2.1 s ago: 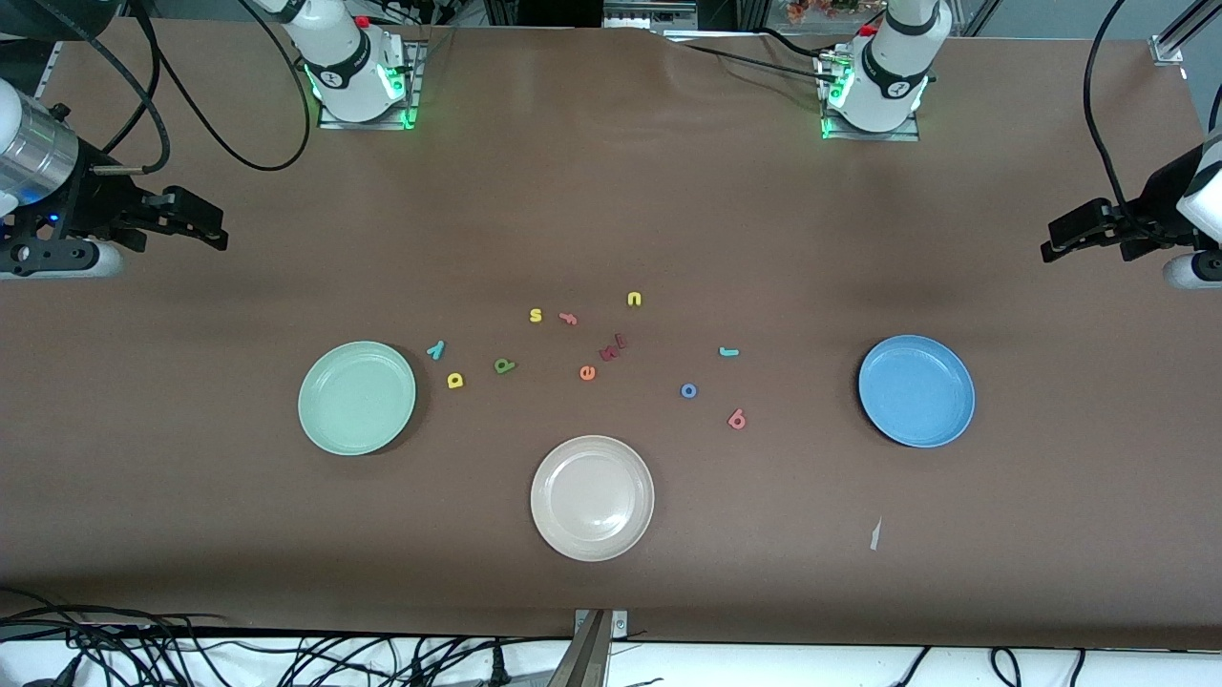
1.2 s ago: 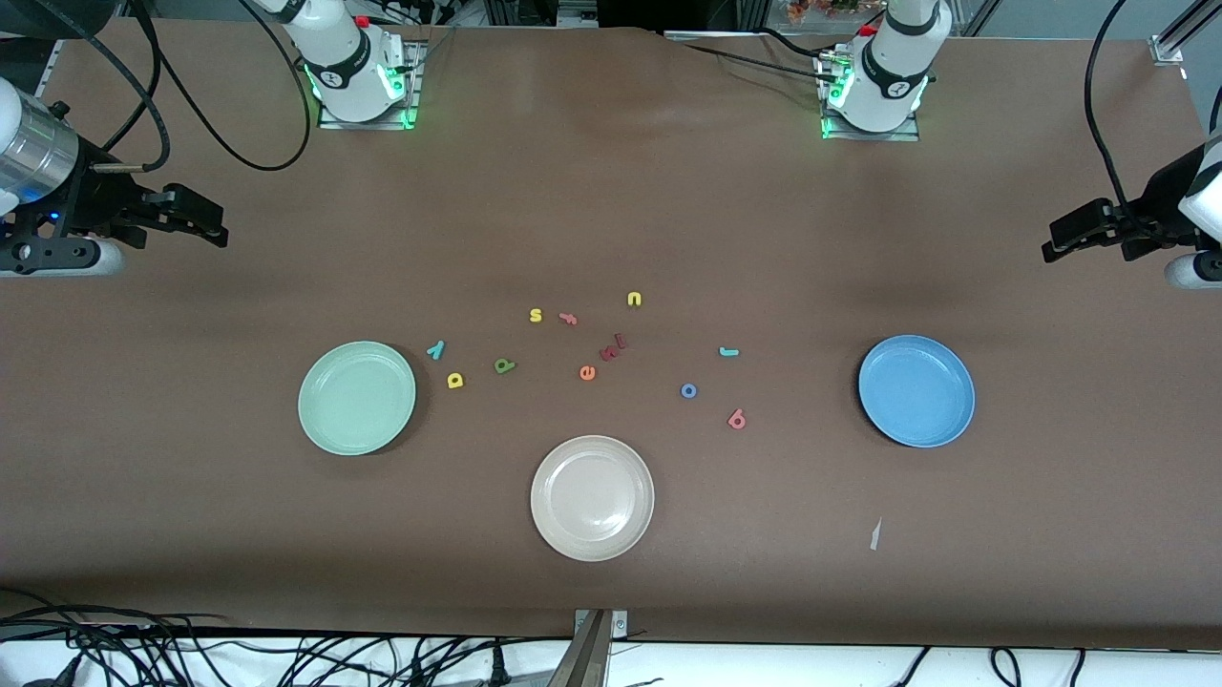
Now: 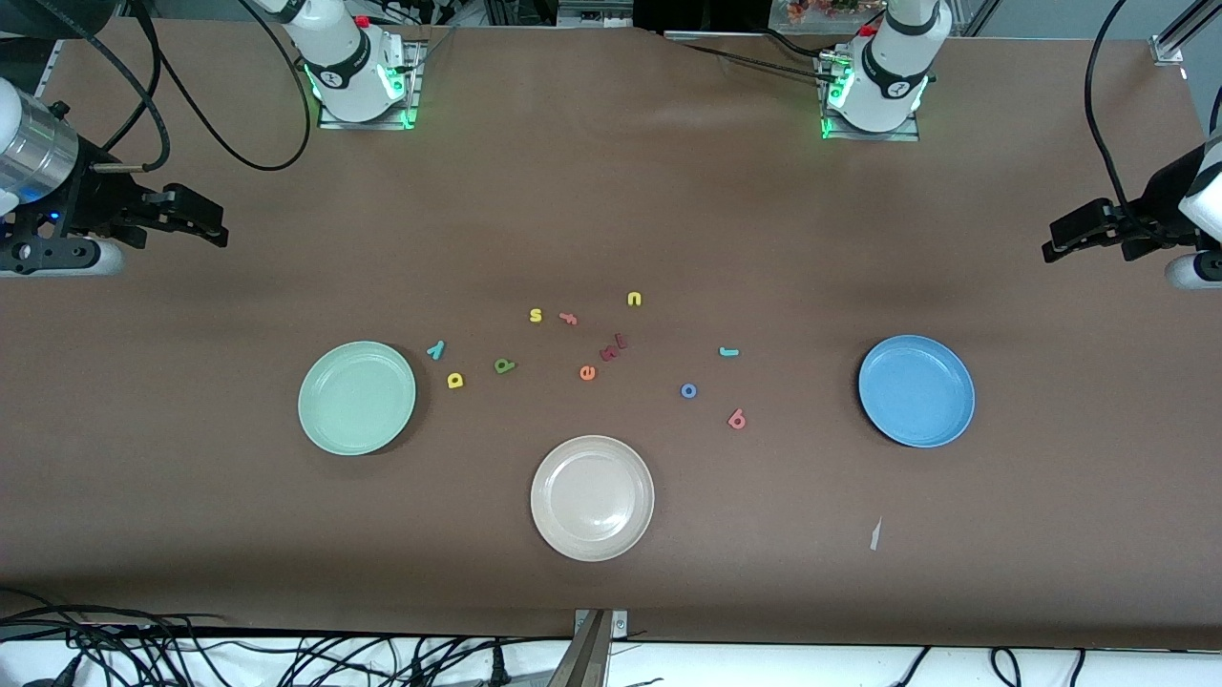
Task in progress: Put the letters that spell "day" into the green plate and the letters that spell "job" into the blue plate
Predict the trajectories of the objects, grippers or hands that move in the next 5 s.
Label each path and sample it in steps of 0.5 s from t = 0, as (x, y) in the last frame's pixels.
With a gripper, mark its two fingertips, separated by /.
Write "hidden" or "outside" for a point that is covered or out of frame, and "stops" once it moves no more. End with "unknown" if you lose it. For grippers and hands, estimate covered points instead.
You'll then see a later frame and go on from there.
robot's right gripper: (148, 241)/(222, 239) (148, 241)/(222, 239) (148, 241)/(222, 239) (149, 240)/(223, 238) (149, 240)/(223, 238) (149, 240)/(223, 238) (152, 239)/(226, 237) (151, 236)/(225, 233) (146, 233)/(222, 230) (149, 239)/(224, 235) (172, 261)/(244, 257)

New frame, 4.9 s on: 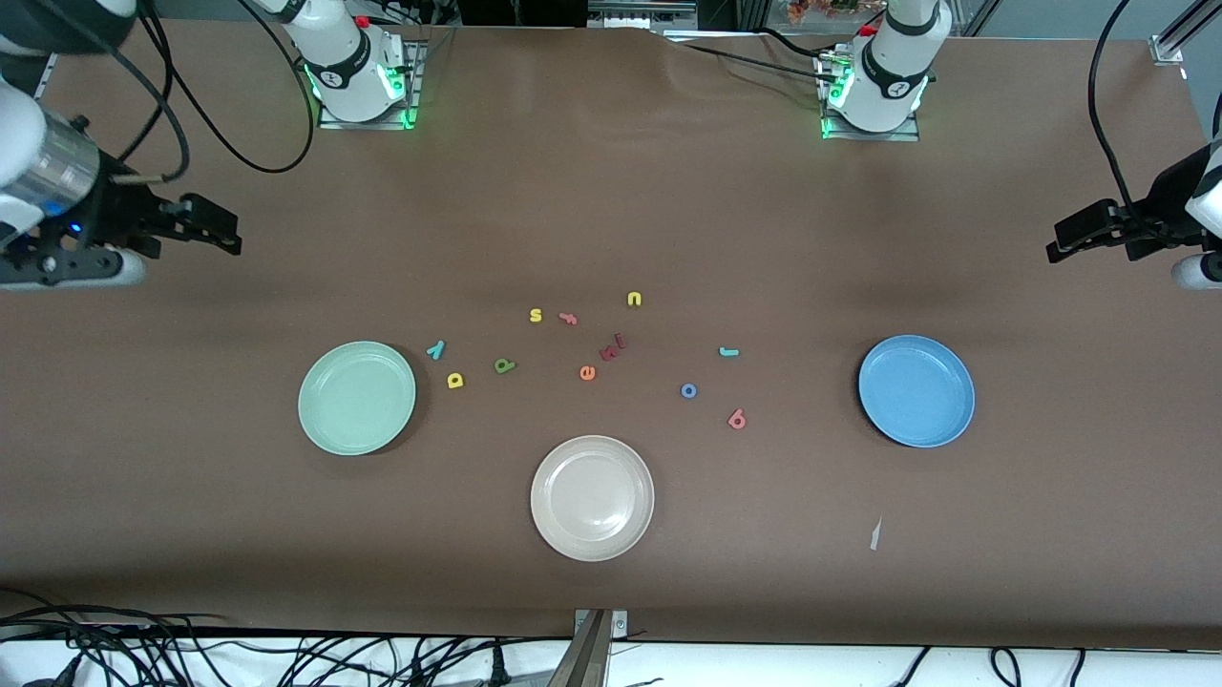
robot's left gripper: (1050, 255)/(1126, 252) (1010, 309)/(1079, 307) (896, 387)/(953, 389) (757, 398)/(810, 405) (736, 409)/(787, 421) (719, 412)/(764, 424) (722, 413)/(757, 422) (726, 413)/(750, 419) (737, 418)/(753, 422) (831, 410)/(848, 415) (894, 405)/(911, 410)
robot's right gripper: (163, 253)/(237, 249) (196, 287)/(265, 283) (292, 326)/(355, 322) (402, 337)/(455, 349) (437, 347)/(483, 360) (417, 335)/(461, 348) (418, 326)/(457, 338) (411, 332)/(446, 341) (414, 333)/(448, 342) (421, 334)/(452, 341) (416, 342)/(440, 347)

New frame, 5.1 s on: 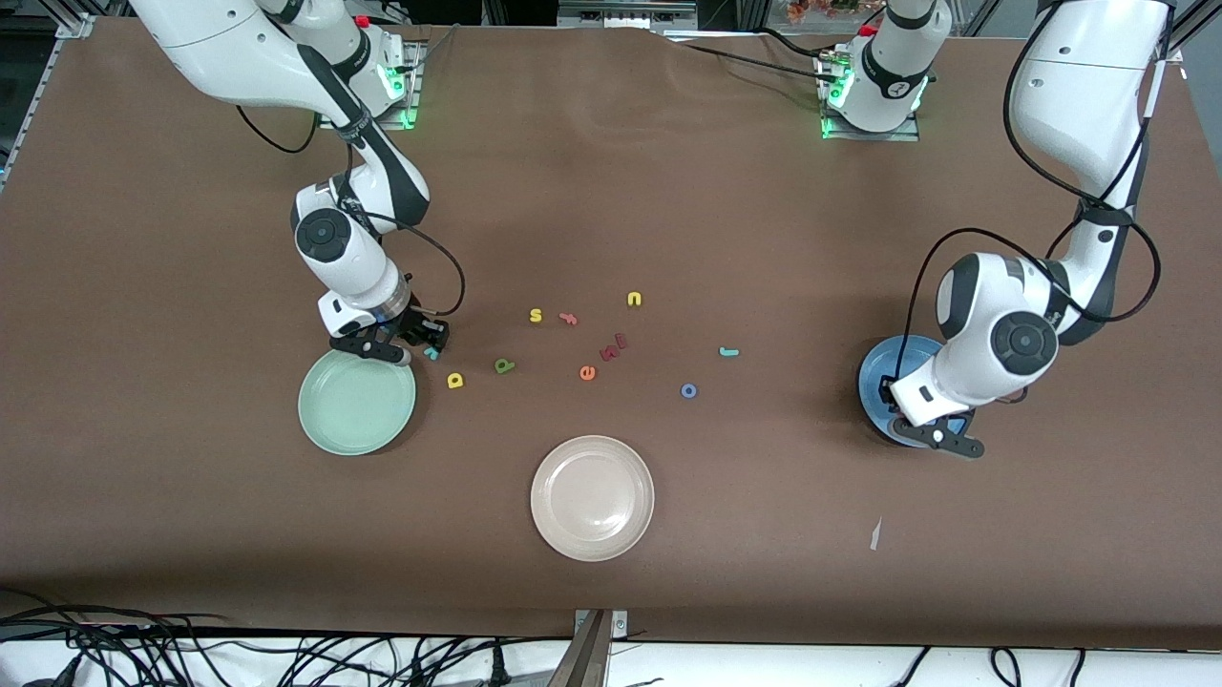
teal letter y: (431, 351) (431, 352) (431, 353) (420, 359) (382, 365) (359, 382) stops
robot's left gripper: (896, 402)/(913, 408) (899, 389)/(936, 399) (843, 386)/(894, 380) (792, 384)/(827, 351) (750, 385)/(763, 338) (725, 378)/(729, 331) (728, 365)/(732, 322) (729, 360)/(731, 328) (729, 352)/(730, 339) (741, 361)/(741, 356) (776, 365)/(779, 360)
robot's right gripper: (414, 342)/(439, 348) (421, 345)/(445, 350) (430, 348)/(437, 350) (421, 351)/(427, 352) (372, 359)/(378, 360) (352, 374)/(376, 376) (433, 375)/(458, 378) (446, 375)/(473, 381) (442, 378)/(471, 384) stops

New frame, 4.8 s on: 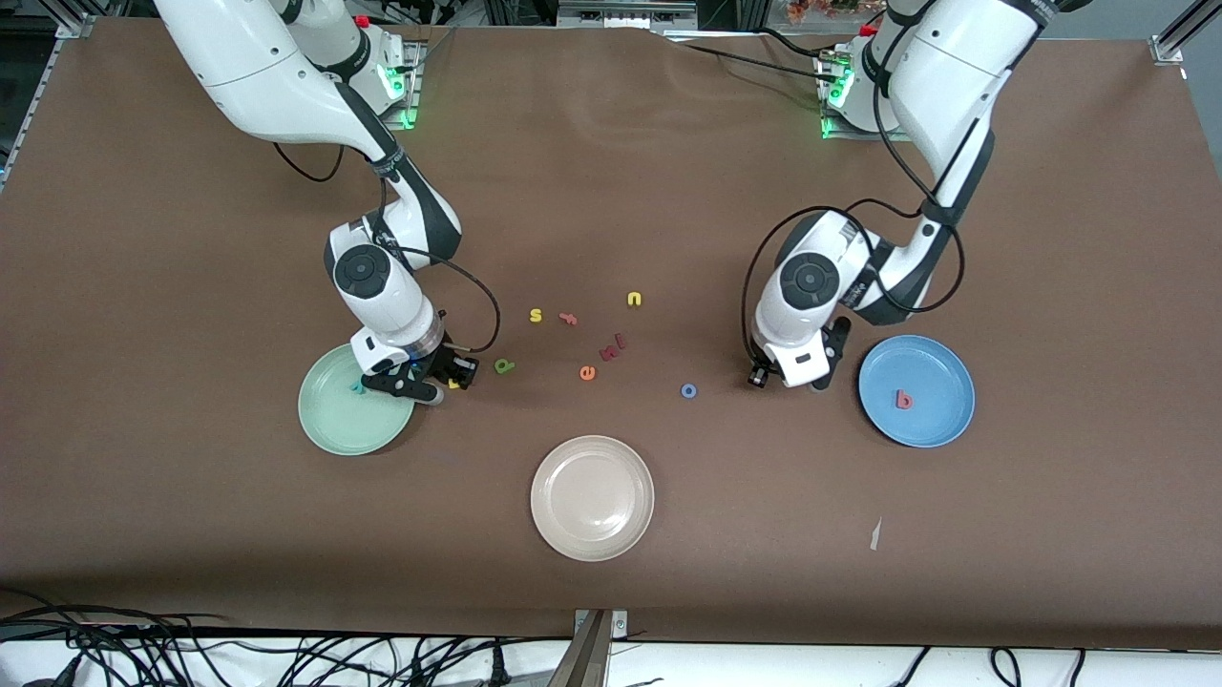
yellow letter a: (454, 380) (444, 380) (370, 386) (346, 393) stops
green letter d: (504, 365) (504, 365) (504, 365) (504, 365) (504, 365) (504, 365) (504, 365) (504, 365) (504, 365) (504, 365) (452, 367)
robot's left gripper: (760, 364)/(762, 359) (822, 374)/(827, 370) (913, 385)/(919, 385) (913, 379)/(952, 384) (816, 389)/(870, 393) (731, 385)/(782, 395) (673, 381)/(722, 389) (673, 384)/(716, 390) (681, 389)/(704, 392) (683, 392)/(698, 393) (759, 406)/(775, 407)
robot's right gripper: (447, 381)/(464, 385) (437, 379)/(454, 382) (345, 383)/(367, 386) (379, 369)/(412, 375) (478, 350)/(507, 360) (485, 355)/(513, 368) (488, 355)/(515, 367) (485, 358)/(512, 370) (493, 362)/(514, 372) (499, 365)/(512, 371) (458, 367)/(473, 373)

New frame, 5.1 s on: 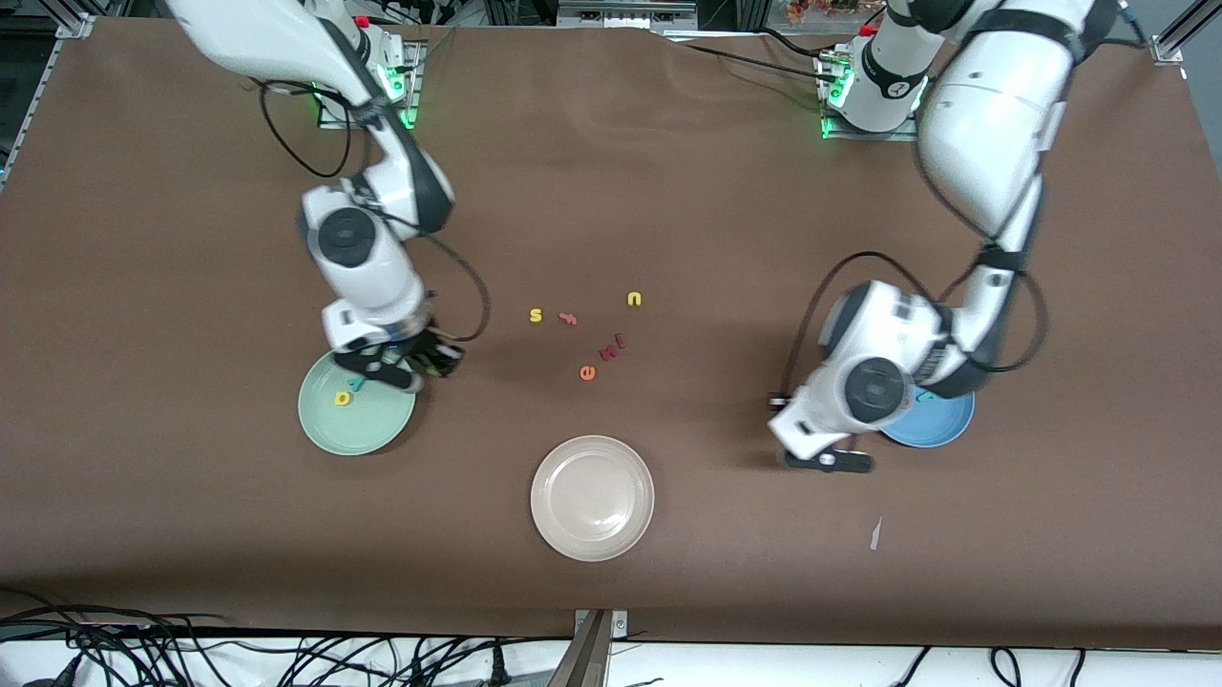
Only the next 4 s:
green letter d: (433, 368) (338, 376) stops
robot's left gripper: (798, 403)/(815, 404) (942, 390)/(959, 396) (942, 392)/(990, 400) (1017, 388)/(1082, 388) (1065, 383)/(1130, 375) (1062, 331)/(1143, 330) (1000, 275)/(1081, 279) (1014, 249)/(1095, 252) (1031, 252)/(1111, 253)
robot's right gripper: (424, 368)/(439, 373) (316, 374)/(345, 380) (326, 364)/(378, 373) (255, 325)/(320, 336) (137, 253)/(210, 257) (131, 247)/(205, 249) stops

